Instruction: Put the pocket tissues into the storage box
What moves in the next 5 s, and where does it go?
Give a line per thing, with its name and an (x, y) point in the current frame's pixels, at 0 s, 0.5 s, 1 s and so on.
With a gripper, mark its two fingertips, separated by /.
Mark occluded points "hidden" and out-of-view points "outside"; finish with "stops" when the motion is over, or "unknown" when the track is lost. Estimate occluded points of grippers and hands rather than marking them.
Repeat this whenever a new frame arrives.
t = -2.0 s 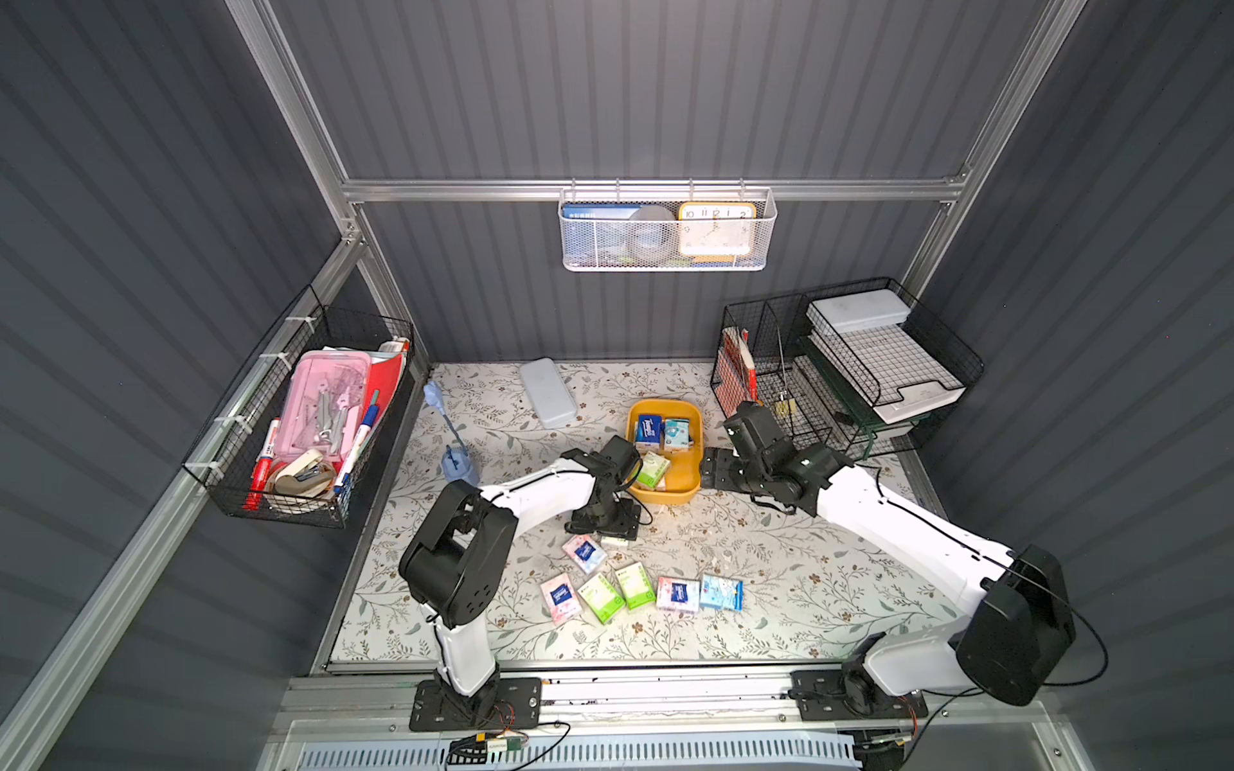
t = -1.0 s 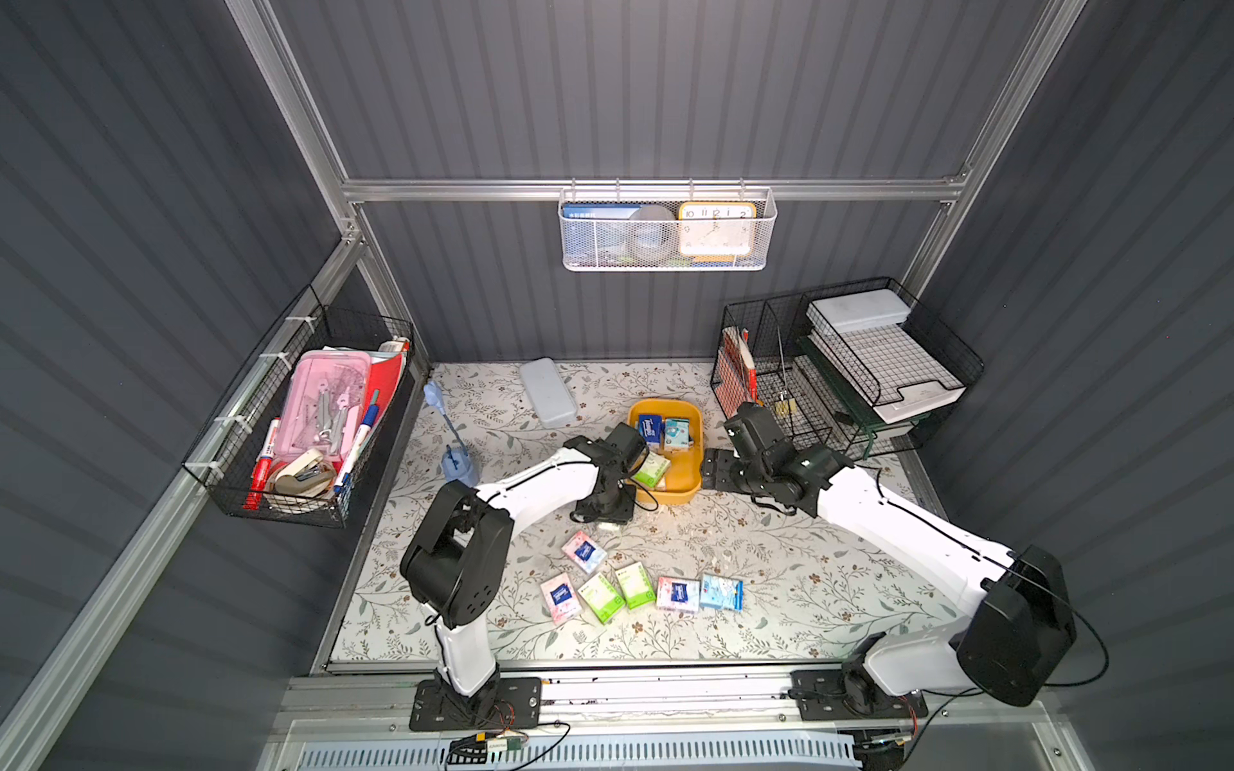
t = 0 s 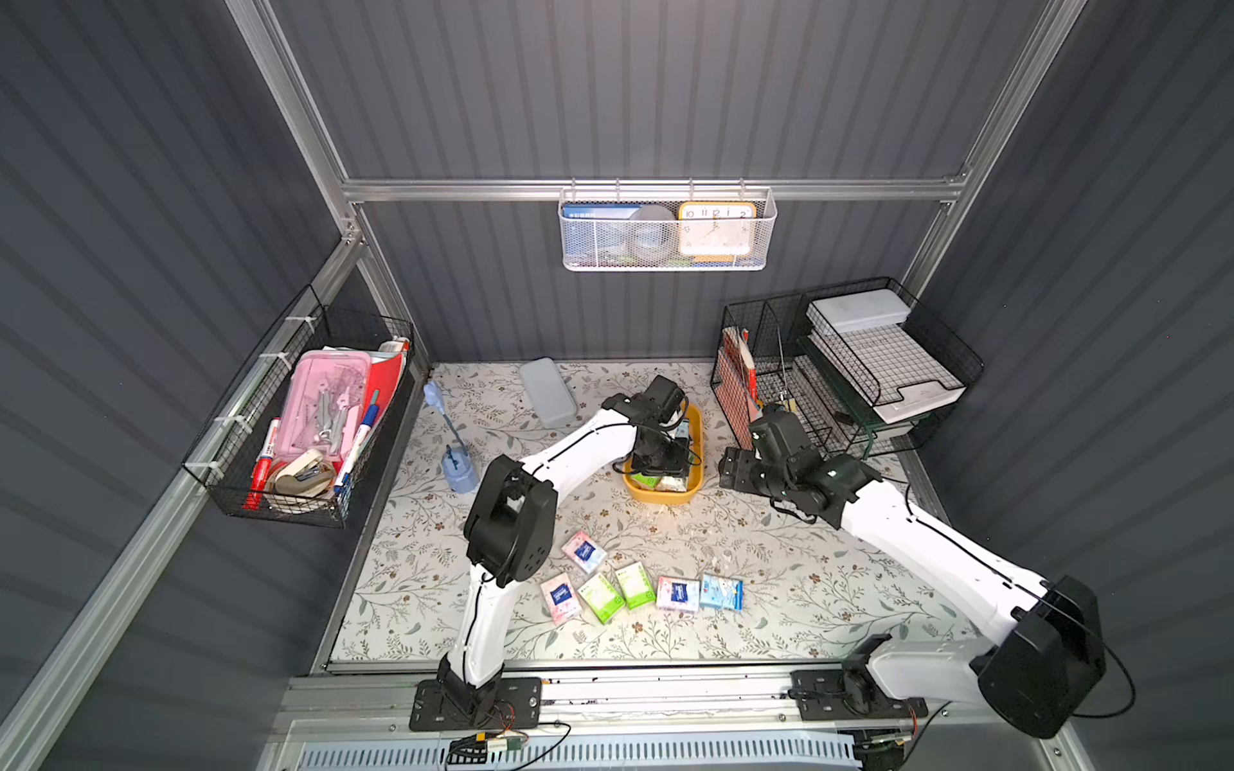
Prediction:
pink tissue pack: (584, 553) (584, 553) (584, 553) (584, 553) (584, 553) (585, 553) (588, 552) (592, 551) (602, 534) (646, 461) (660, 469)
robot's left gripper: (671, 471)/(687, 472) (670, 468)/(686, 470) (661, 466)/(690, 469) (632, 456)/(668, 458) (575, 515)/(622, 503) (569, 555)/(608, 526) (576, 560)/(604, 534) (580, 556)/(602, 536) (592, 533)/(605, 524) (638, 453)/(653, 448) (661, 469)/(676, 468)

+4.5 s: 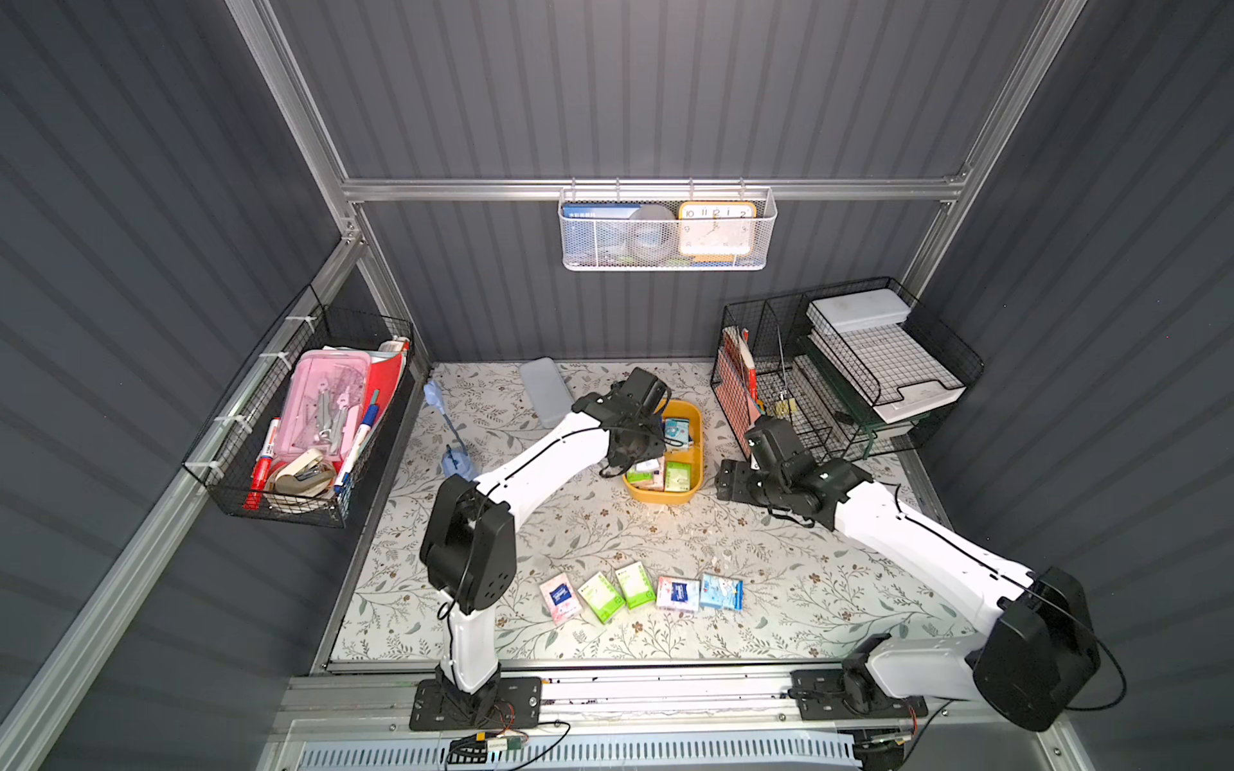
pink tissue pack: (646, 461) (660, 469) (669, 474) stops
pink tissue pack: (559, 598) (559, 598) (559, 598) (559, 598) (559, 598) (559, 598) (559, 598) (559, 600) (566, 589) (600, 525) (634, 461)
robot's left gripper: (638, 453)/(653, 448) (661, 469)/(676, 468) (661, 475)/(687, 473) (645, 462)/(684, 458) (578, 518)/(620, 507) (546, 591)/(588, 573) (538, 616)/(575, 591) (545, 616)/(577, 595) (553, 605)/(570, 594) (580, 516)/(598, 510) (636, 439)/(652, 436)

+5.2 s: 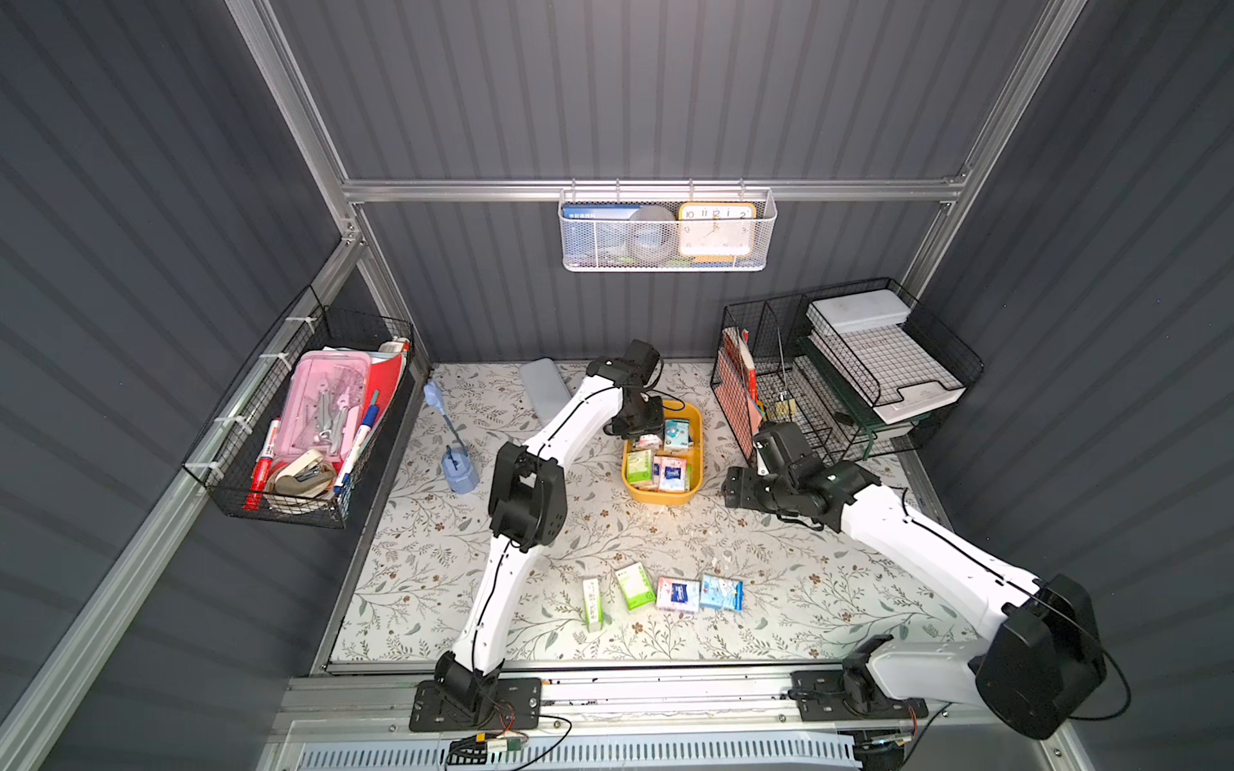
green tissue pack: (594, 603) (594, 603) (594, 603) (594, 603) (594, 603) (596, 603) (626, 547) (656, 490) (681, 443) (680, 435) (677, 431)
robot's left gripper: (643, 435)/(659, 432) (640, 440)/(666, 435) (612, 427)/(647, 417) (548, 425)/(581, 408) (539, 425)/(573, 407) (520, 428)/(553, 408) (520, 435)/(554, 415) (530, 434)/(563, 414) (556, 466)/(589, 447) stops
robot's right gripper: (724, 488)/(762, 492) (721, 491)/(759, 495) (667, 514)/(701, 511) (590, 582)/(618, 565) (578, 604)/(607, 587) (584, 609)/(605, 596) (591, 604)/(599, 599) (626, 497)/(633, 497) (682, 433)/(689, 434) stops

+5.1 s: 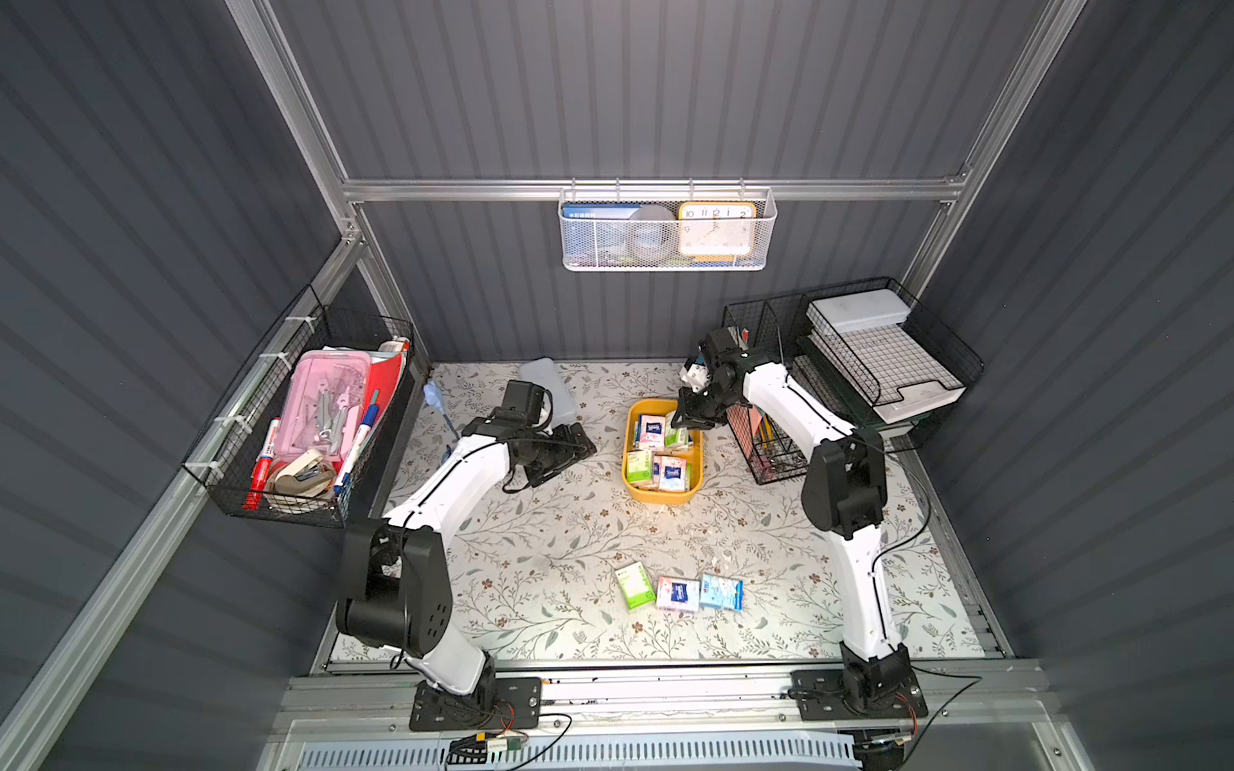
green tissue pack: (634, 584) (634, 584) (634, 584) (634, 584) (634, 584) (634, 587) (632, 590) (633, 581) (638, 539) (642, 497) (645, 462)
robot's left gripper: (559, 470)/(593, 451) (558, 470)/(592, 451) (558, 470)/(592, 451) (552, 484)/(588, 465) (533, 504)/(570, 482) stops
robot's right gripper: (673, 426)/(679, 427) (675, 430)/(694, 431) (682, 414)/(708, 413) (646, 472)/(678, 460) (629, 577)/(663, 557) (618, 596)/(649, 575) (618, 603)/(643, 586) (621, 593)/(638, 582) (628, 512)/(644, 510) (641, 458)/(656, 459) (639, 460)/(656, 462)

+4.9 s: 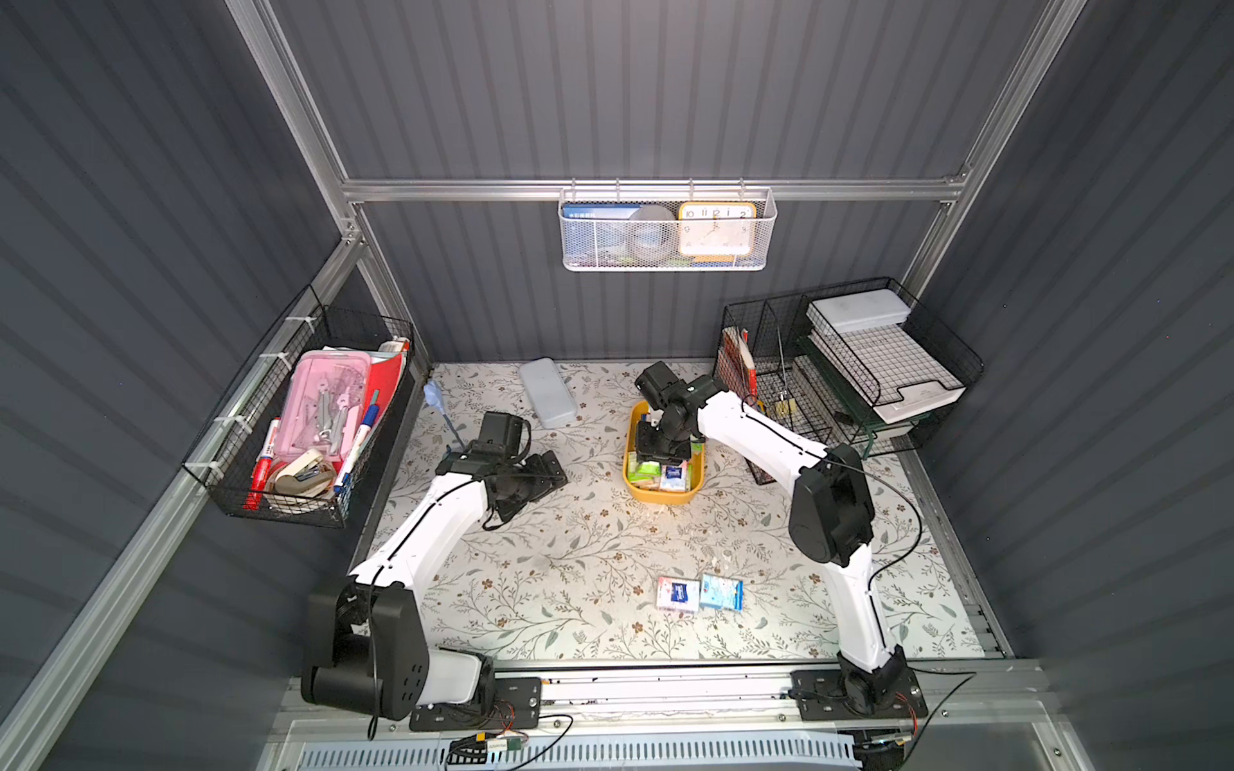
pink tissue pack: (677, 594) (677, 594) (677, 594) (677, 594) (677, 594) (678, 592) (680, 589) (676, 567) (669, 509) (670, 466) (670, 464)
robot's left gripper: (525, 501)/(562, 478) (524, 501)/(562, 478) (531, 500)/(568, 477) (542, 492)/(578, 470) (544, 487)/(579, 465) (544, 485)/(579, 463) (544, 485)/(579, 464) stops
robot's right gripper: (638, 460)/(654, 461) (634, 460)/(659, 462) (641, 452)/(672, 451) (650, 548)/(675, 529) (670, 610)/(683, 577) (671, 611)/(683, 574) (672, 607)/(682, 575) (667, 582)/(676, 567) (659, 506)/(675, 502) (661, 458)/(677, 459) (660, 457)/(677, 458)

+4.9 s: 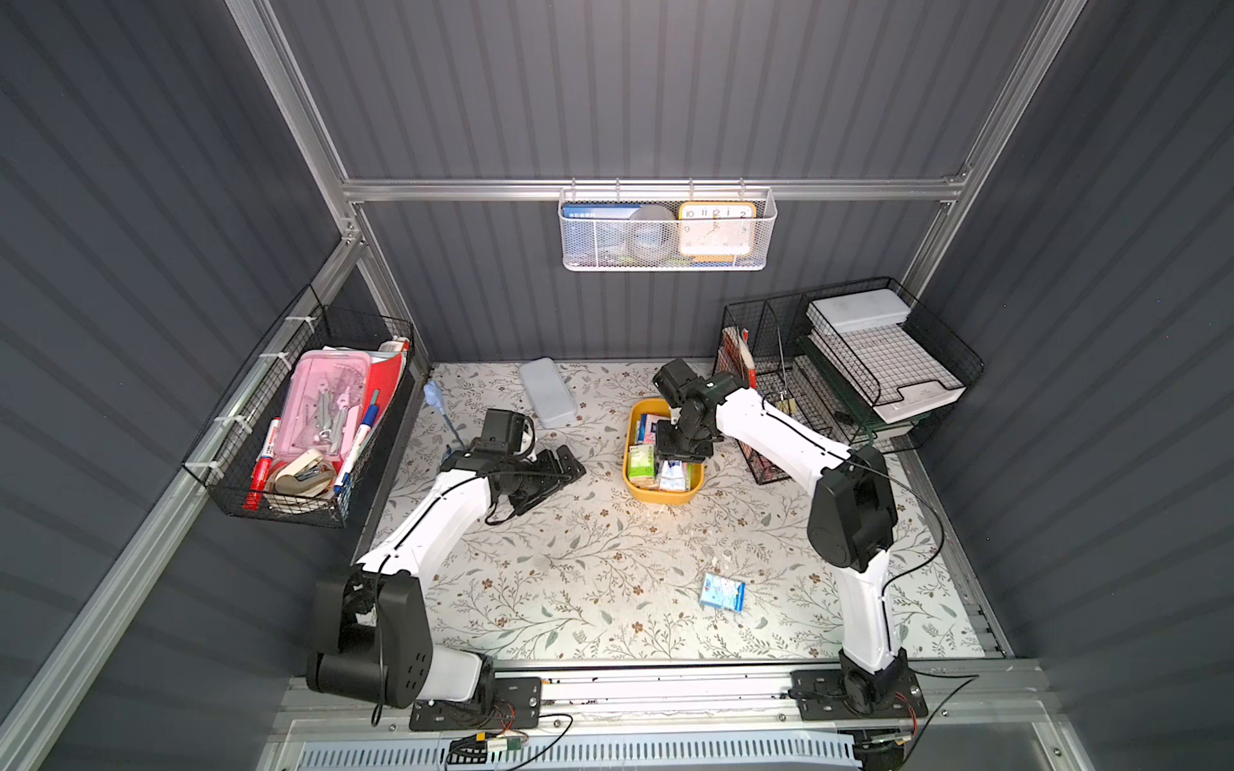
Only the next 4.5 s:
light blue tissue pack: (723, 592) (723, 592) (723, 592) (723, 592) (723, 592) (723, 592) (724, 593) (724, 594) (721, 549) (701, 483)
robot's right gripper: (662, 458)/(678, 458) (653, 457)/(675, 458) (653, 448)/(687, 447) (691, 493)/(726, 482) (695, 578)/(727, 556) (709, 600)/(737, 570) (705, 609)/(729, 577) (716, 604)/(727, 588) (705, 555)/(718, 548) (691, 459)/(705, 460)

